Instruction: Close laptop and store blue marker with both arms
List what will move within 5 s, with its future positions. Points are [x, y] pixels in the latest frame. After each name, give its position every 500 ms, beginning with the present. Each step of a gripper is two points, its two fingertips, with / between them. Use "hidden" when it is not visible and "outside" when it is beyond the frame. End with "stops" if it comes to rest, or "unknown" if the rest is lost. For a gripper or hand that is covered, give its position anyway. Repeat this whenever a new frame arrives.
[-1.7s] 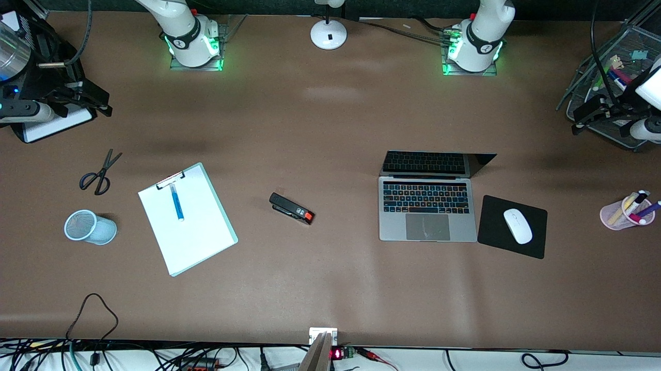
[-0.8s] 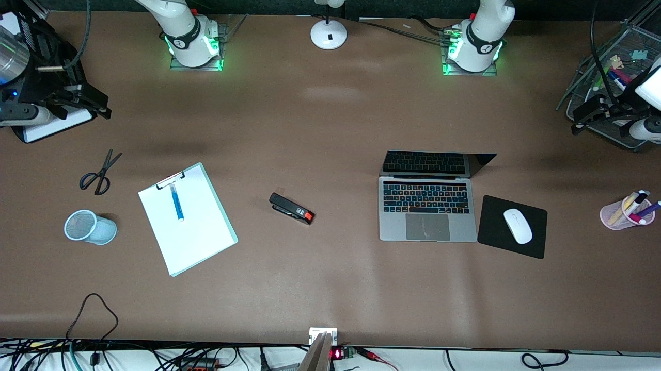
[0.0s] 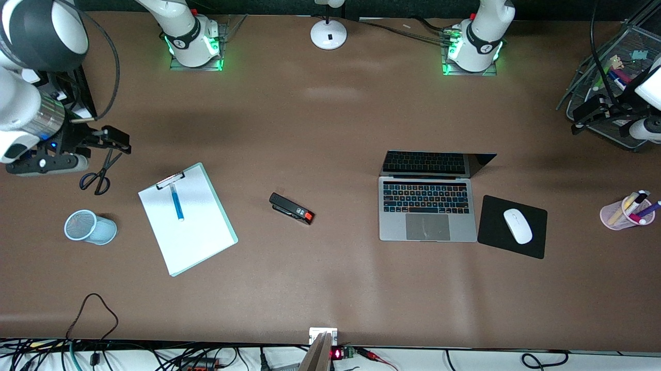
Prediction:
blue marker: [177, 202] [177, 202] [177, 202] [177, 202] [177, 202] [177, 202] [177, 202] [177, 202] [177, 202] [163, 203] [132, 206]
robot's left gripper: [574, 132]/[619, 133] [572, 130]/[617, 132] [568, 126]/[599, 128] [559, 127]/[559, 127] [503, 123]/[503, 123] [494, 120]/[494, 120] [449, 126]/[449, 126] [432, 139]/[432, 139] [439, 154]/[439, 154] [444, 172]/[444, 172] [445, 192]/[446, 192]
robot's right gripper: [90, 154]/[127, 151] [102, 179]/[135, 174] [115, 200]/[144, 194] [126, 215]/[151, 207] [150, 218]/[169, 210] [167, 218]/[179, 212] [175, 221]/[186, 216] [178, 221]/[184, 218] [178, 221]/[183, 219] [173, 228]/[177, 225] [139, 229]/[144, 226]

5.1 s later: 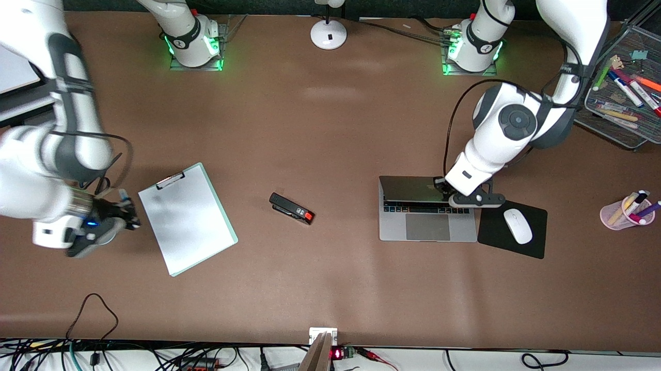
blue marker: [127, 206] [93, 223] [86, 228] [80, 232] [80, 232] [85, 230] stops
robot's left gripper: [445, 195]/[445, 195] [443, 214]/[443, 214] [433, 232]/[433, 232] [424, 236]/[425, 236] [434, 239]/[434, 239] [459, 212]/[459, 212] [482, 171]/[484, 171] [483, 162]/[512, 161] [514, 152]/[557, 152] [552, 139]/[596, 142] [559, 133]/[602, 136]
robot's right gripper: [133, 227]/[138, 224] [92, 226]/[96, 221] [78, 234]/[82, 229] [79, 241]/[82, 235] [78, 240]/[81, 234] [71, 247]/[85, 225] [81, 248]/[98, 221] [83, 236]/[109, 215] [93, 190]/[123, 179] [82, 146]/[119, 141] [87, 122]/[127, 119]

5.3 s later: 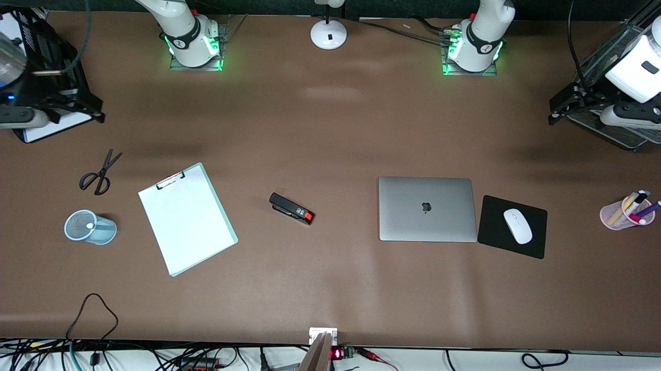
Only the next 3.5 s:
robot's left gripper: [551, 122]/[594, 126] [550, 126]/[593, 129] [556, 126]/[600, 129] [553, 136]/[596, 139] stops
robot's right gripper: [60, 121]/[101, 120] [49, 123]/[90, 124] [35, 121]/[77, 122] [50, 120]/[93, 119] [53, 122]/[95, 121] [56, 123]/[98, 120] stops

